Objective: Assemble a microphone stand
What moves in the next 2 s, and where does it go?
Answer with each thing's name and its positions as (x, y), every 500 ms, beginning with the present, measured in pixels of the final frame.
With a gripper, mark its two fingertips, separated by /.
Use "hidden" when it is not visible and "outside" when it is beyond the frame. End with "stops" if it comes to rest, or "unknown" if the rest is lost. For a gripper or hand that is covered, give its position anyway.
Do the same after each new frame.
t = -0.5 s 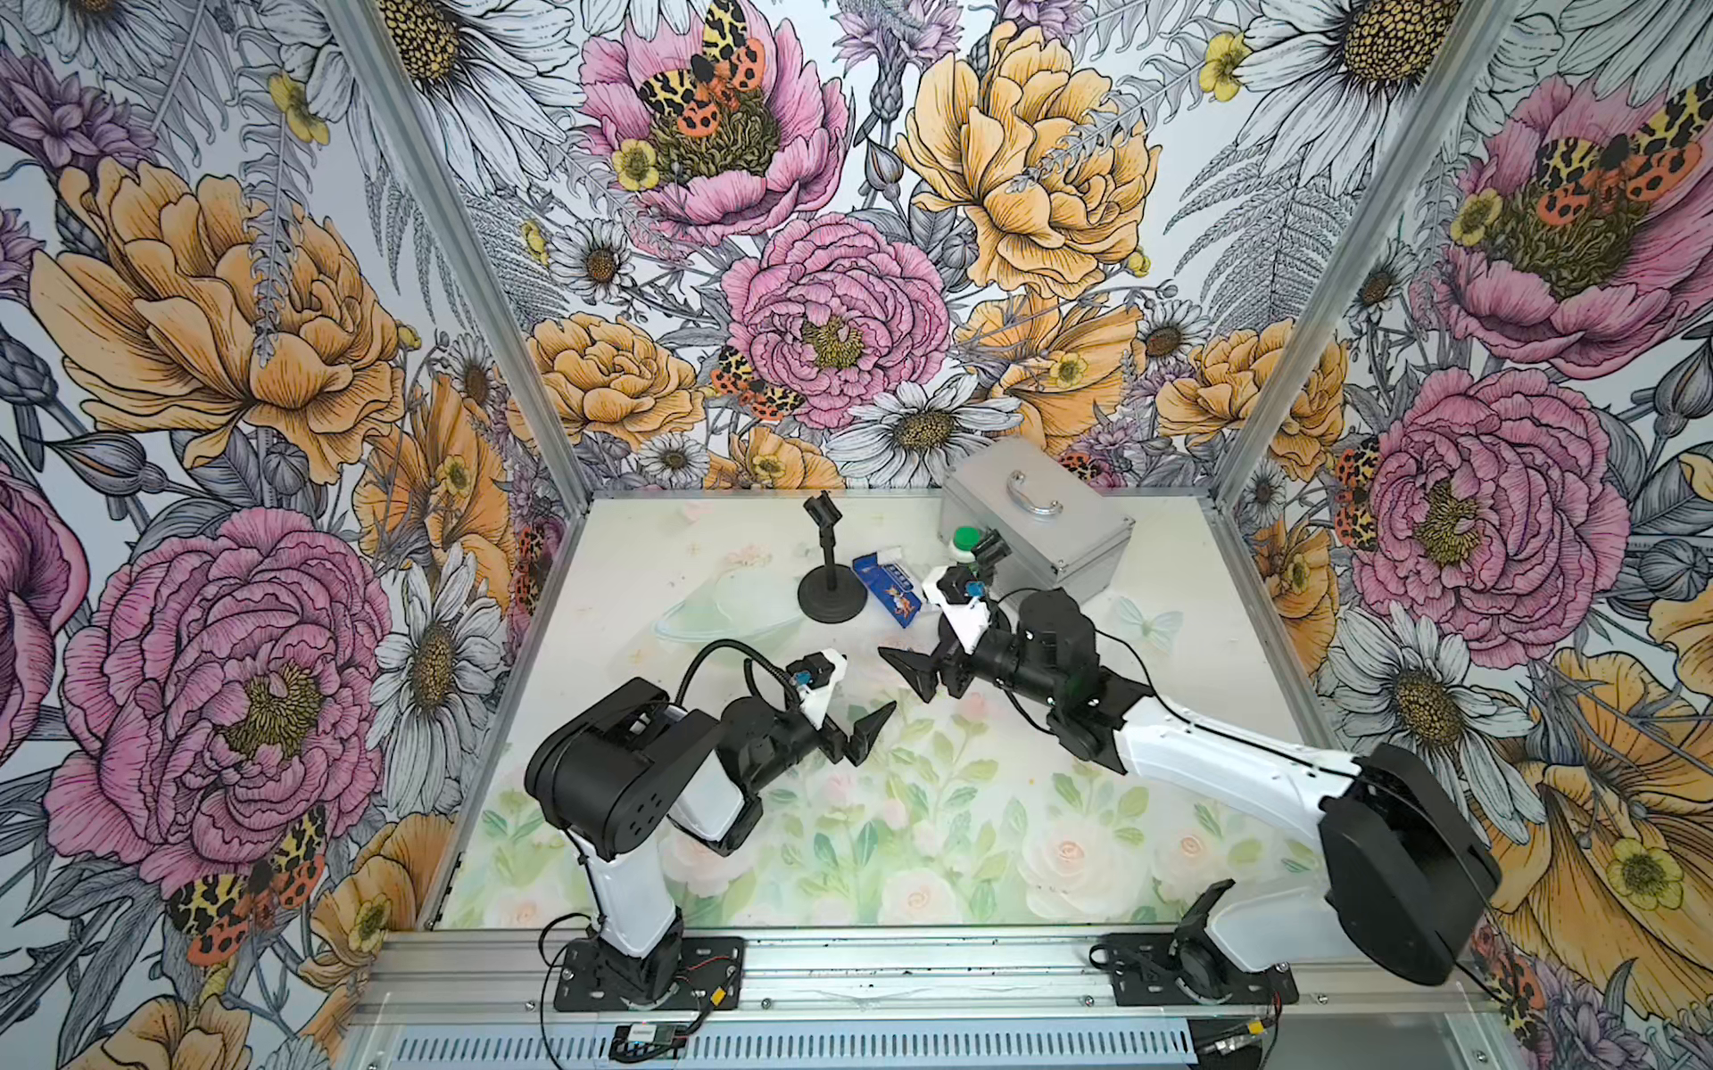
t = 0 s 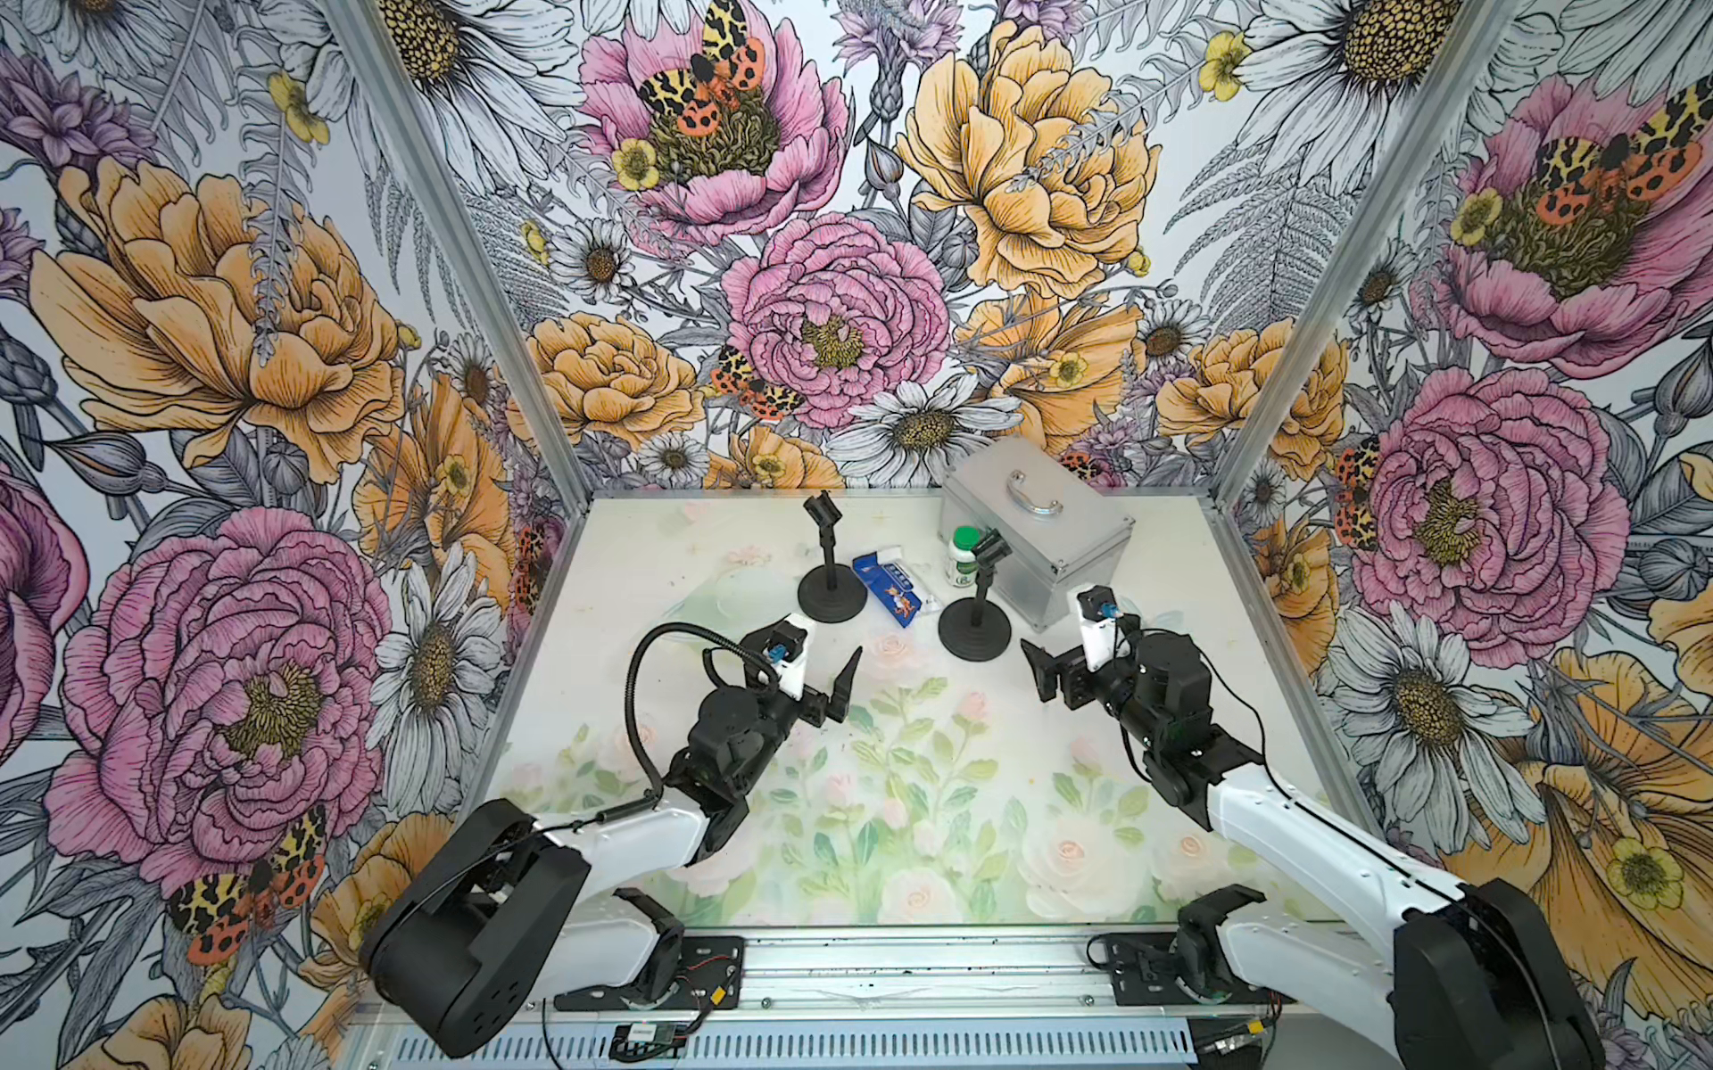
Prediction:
robot's left gripper: (792, 616)/(857, 648) (704, 595)/(778, 603) (659, 616)/(729, 618) stops
robot's right gripper: (1026, 641)/(1088, 614) (1104, 639)/(1173, 637) (1109, 630)/(1176, 631) stops

